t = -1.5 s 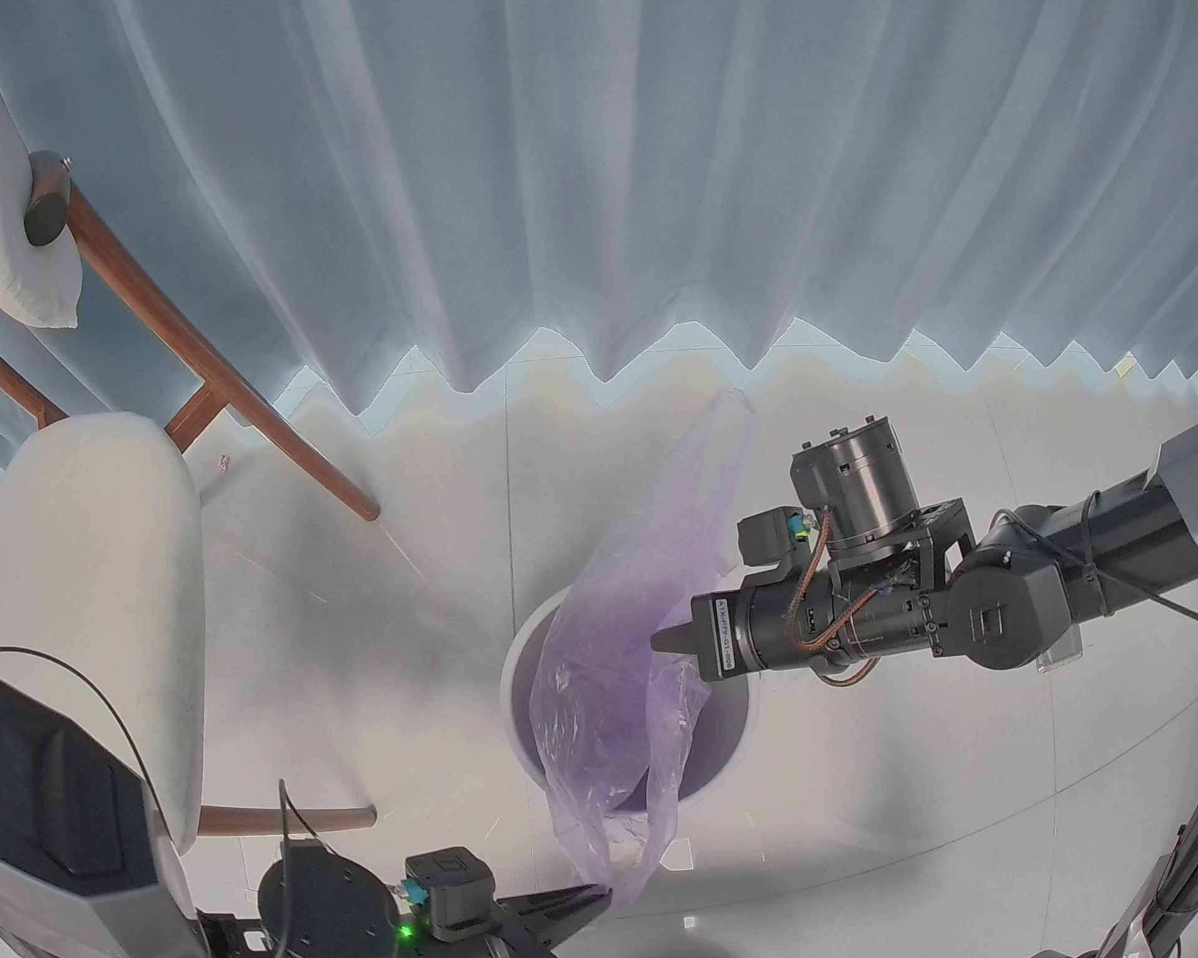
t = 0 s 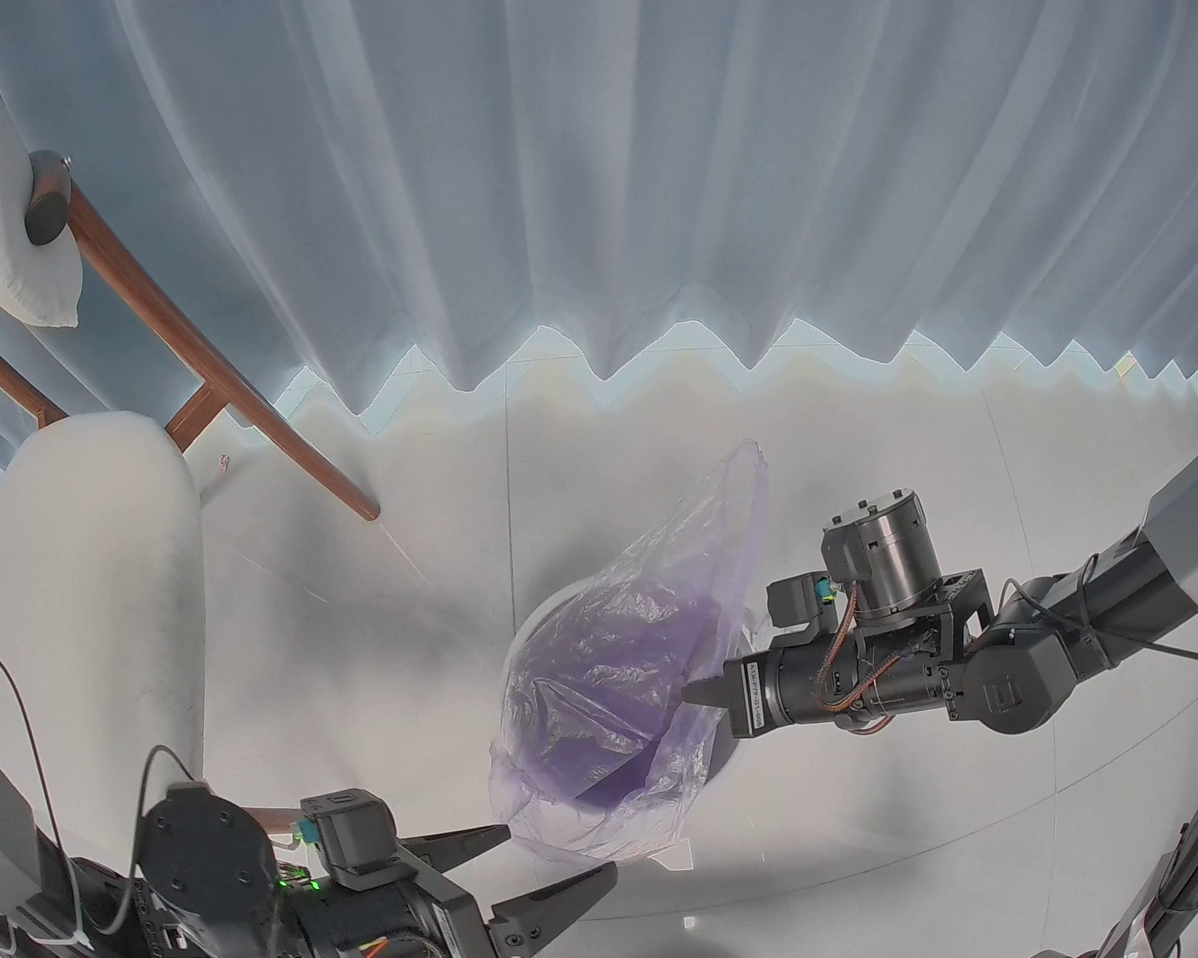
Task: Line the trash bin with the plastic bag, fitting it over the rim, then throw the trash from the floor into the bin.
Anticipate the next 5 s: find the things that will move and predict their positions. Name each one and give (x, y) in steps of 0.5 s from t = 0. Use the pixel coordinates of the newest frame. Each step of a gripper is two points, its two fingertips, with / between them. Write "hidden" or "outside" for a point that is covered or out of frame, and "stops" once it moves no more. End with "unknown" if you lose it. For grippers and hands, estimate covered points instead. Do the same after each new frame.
purple plastic bag: (627, 677) (619, 672) (611, 666) (608, 662) (608, 659) (605, 657) (616, 648) (633, 641) (636, 670) (644, 620) (644, 598)
robot's left gripper: (508, 832)/(610, 874) (390, 631)/(474, 610) (483, 616)/(573, 637) (467, 584)/(551, 593) (507, 593)/(586, 596) (510, 603)/(584, 604) (532, 618)/(536, 618) (511, 686)/(516, 686) (508, 749)/(512, 749) (506, 590)/(510, 588) (483, 566)/(487, 563)
robot's right gripper: (691, 697)/(695, 696) (696, 699)/(700, 698) (687, 673)/(691, 672) (686, 679)/(689, 678) (692, 677)/(696, 674) (695, 673)/(698, 671) (709, 655)/(713, 653) (767, 612)/(770, 612) (753, 637)/(756, 637) (776, 565)/(779, 566) (786, 539)/(789, 540)

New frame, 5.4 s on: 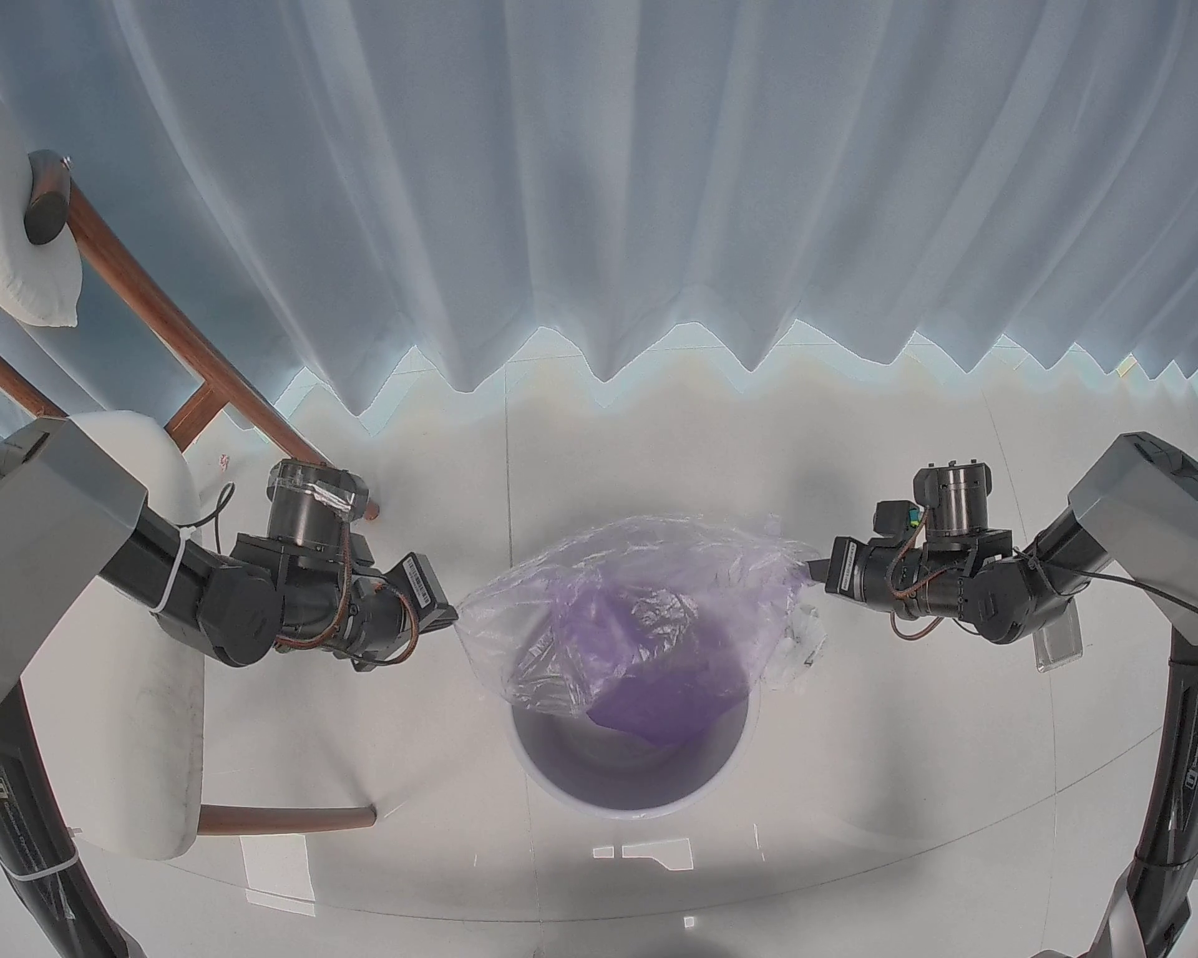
purple plastic bag: (644, 623) (633, 661) (640, 661) (644, 659) (642, 657) (642, 657) (638, 672) (639, 682) (640, 692) stops
robot's left gripper: (451, 618)/(455, 615) (432, 689)/(436, 686) (418, 745)/(421, 742) (477, 684)/(484, 676) (539, 685)/(594, 583) (601, 683)/(638, 620) (577, 732)/(581, 728) (559, 826)/(565, 824) (590, 865)/(596, 864) (603, 888)/(609, 888) (570, 887)/(581, 886)
robot's right gripper: (798, 574)/(801, 575) (811, 634)/(814, 635) (820, 661)/(823, 662) (819, 682)/(822, 682) (812, 688)/(815, 687) (807, 685)/(810, 685) (805, 684)/(808, 684) (805, 691)/(808, 691) (816, 693)/(819, 693) (820, 692)/(824, 692) (809, 669)/(812, 669)

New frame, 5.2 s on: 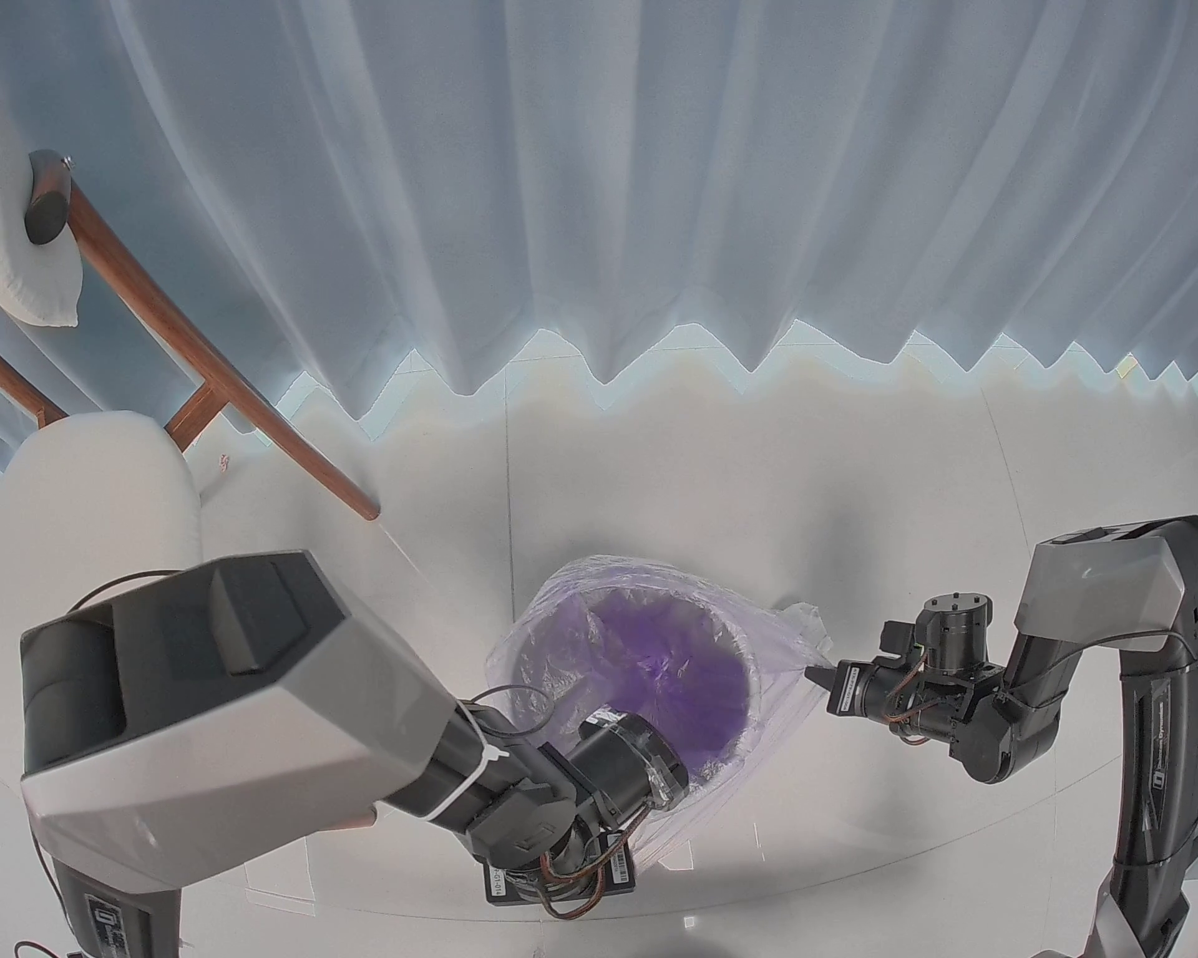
purple plastic bag: (642, 692) (640, 692) (640, 664) (640, 643) (640, 626) (640, 610) stops
round trash bin: (629, 694) (629, 694) (629, 659) (629, 635) (629, 618) (629, 600) stops
robot's left gripper: (535, 892)/(618, 883) (470, 901)/(594, 889) (427, 861)/(532, 839) (431, 755)/(509, 707) (456, 661)/(506, 600) (448, 672)/(502, 622) (482, 652)/(529, 607) (489, 639)/(491, 637) (487, 653)/(493, 649) (484, 679)/(541, 632) (496, 659)/(499, 657)
robot's right gripper: (811, 677)/(818, 678) (812, 660)/(865, 679) (862, 637)/(905, 675) (896, 637)/(937, 679) (926, 647)/(963, 694) (942, 648)/(976, 697) stops

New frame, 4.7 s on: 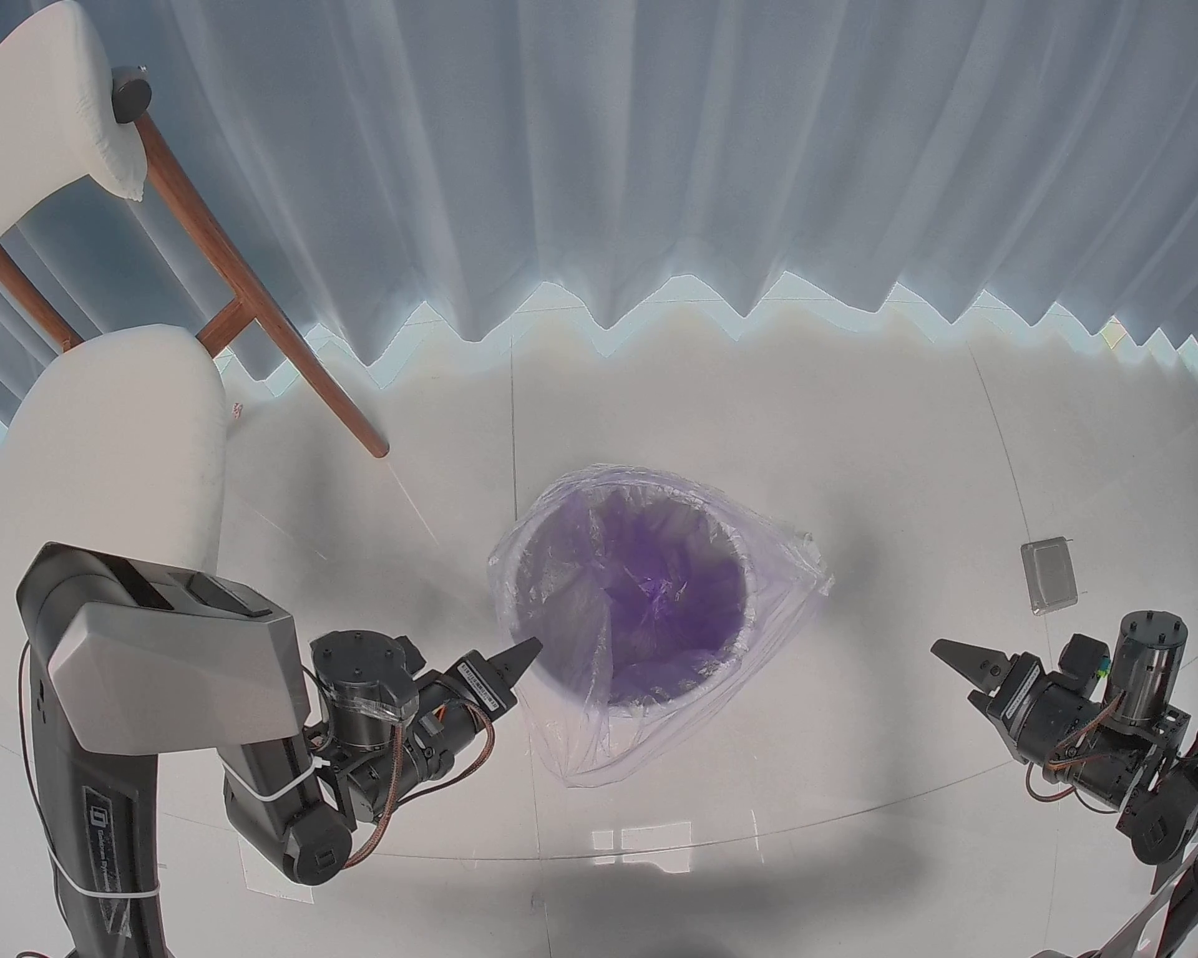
robot's left gripper: (500, 675)/(536, 645) (479, 653)/(482, 651) (481, 690)/(525, 654) (497, 672)/(534, 641) (489, 660)/(492, 658) (461, 639)/(463, 636) (441, 624)/(443, 622) (435, 662)/(440, 657) (424, 634)/(462, 570) (470, 615)/(506, 556) (488, 583)/(493, 575)

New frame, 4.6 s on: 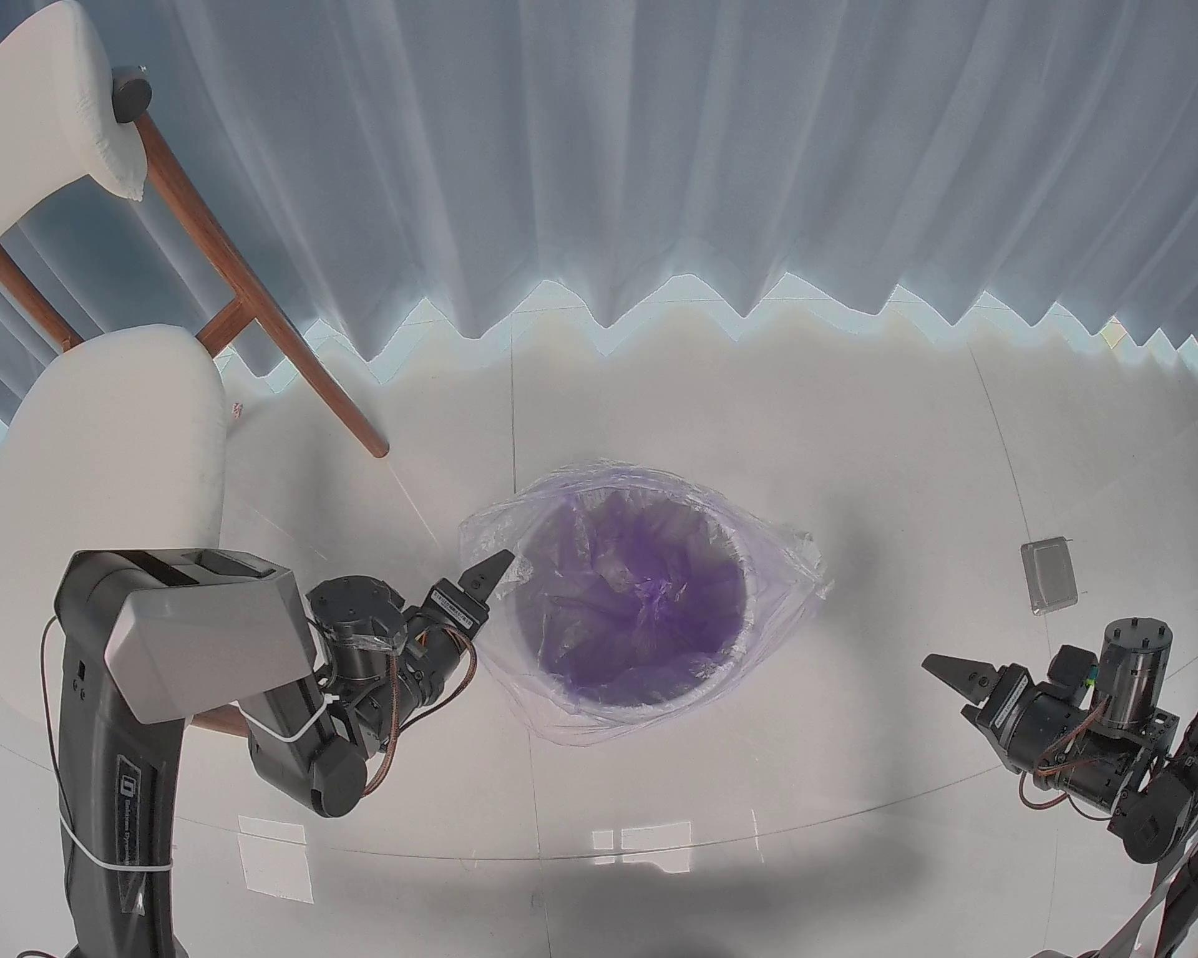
purple plastic bag: (629, 601) (640, 600) (651, 599) (663, 599) (669, 615) (676, 632) (680, 643) stops
round trash bin: (629, 597) (637, 600) (645, 603) (653, 606) (662, 621) (671, 636) stops
robot's left gripper: (473, 615)/(509, 557) (489, 577)/(494, 569) (497, 567)/(503, 560) (539, 603)/(549, 598) (532, 627)/(599, 604) (489, 614)/(557, 578) (491, 596)/(546, 548) (523, 597)/(551, 573) (524, 606)/(527, 604) (517, 618)/(521, 615) (482, 646)/(534, 601)

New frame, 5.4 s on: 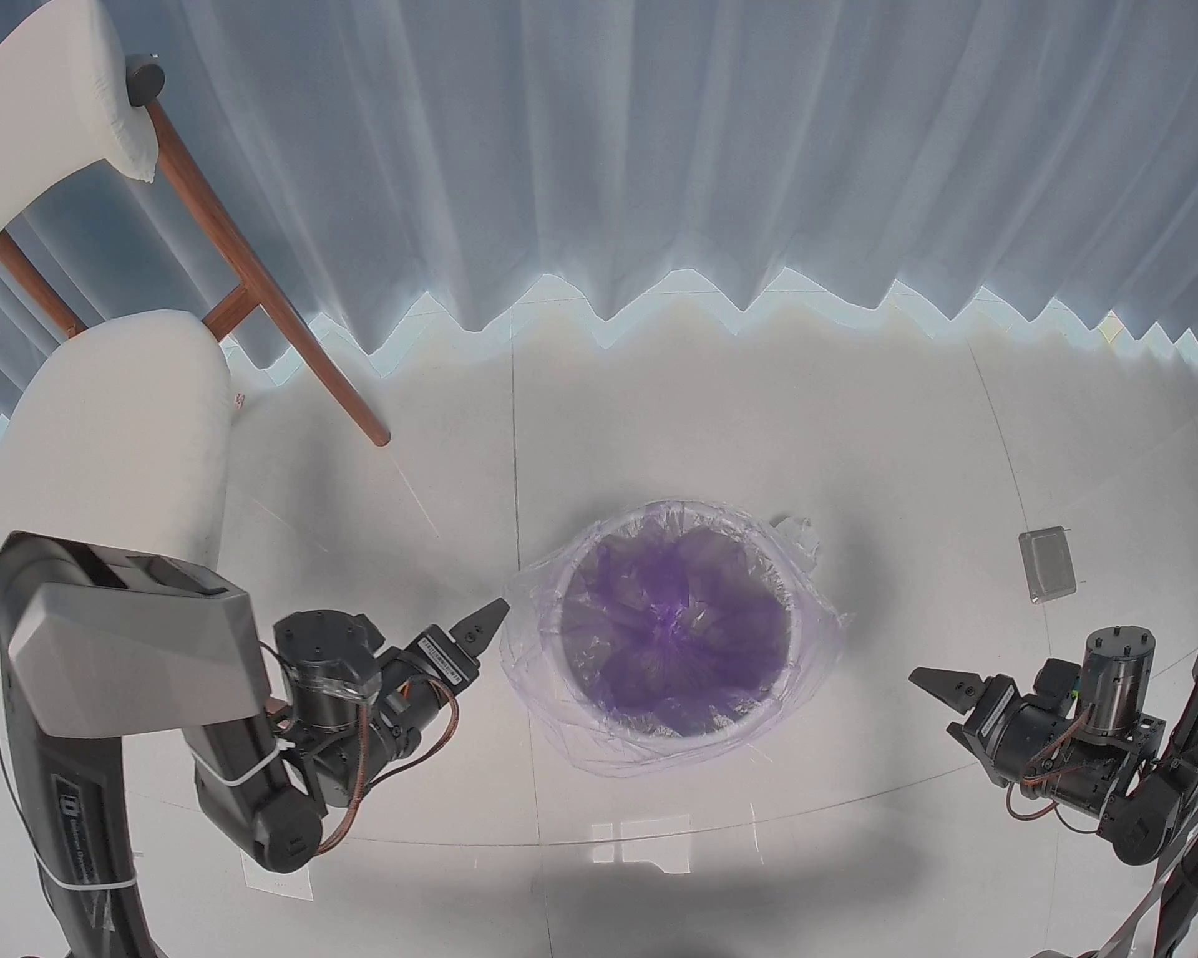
purple plastic bag: (670, 634) (666, 567) (665, 543) stops
round trash bin: (674, 627) (672, 557) (672, 529) (672, 529) (671, 526) stops
robot's left gripper: (446, 657)/(502, 607) (420, 605)/(472, 546) (335, 605)/(366, 544) (307, 622)/(331, 565) (305, 623)/(328, 567) stops
robot's right gripper: (915, 683)/(951, 735) (816, 661)/(857, 707) (714, 680)/(768, 707) (700, 675)/(754, 701) (709, 643)/(760, 673) (705, 639)/(755, 671) (710, 632)/(760, 666) (733, 644)/(736, 646) (740, 659)/(743, 661) (746, 664)/(750, 666) (726, 645)/(783, 682)

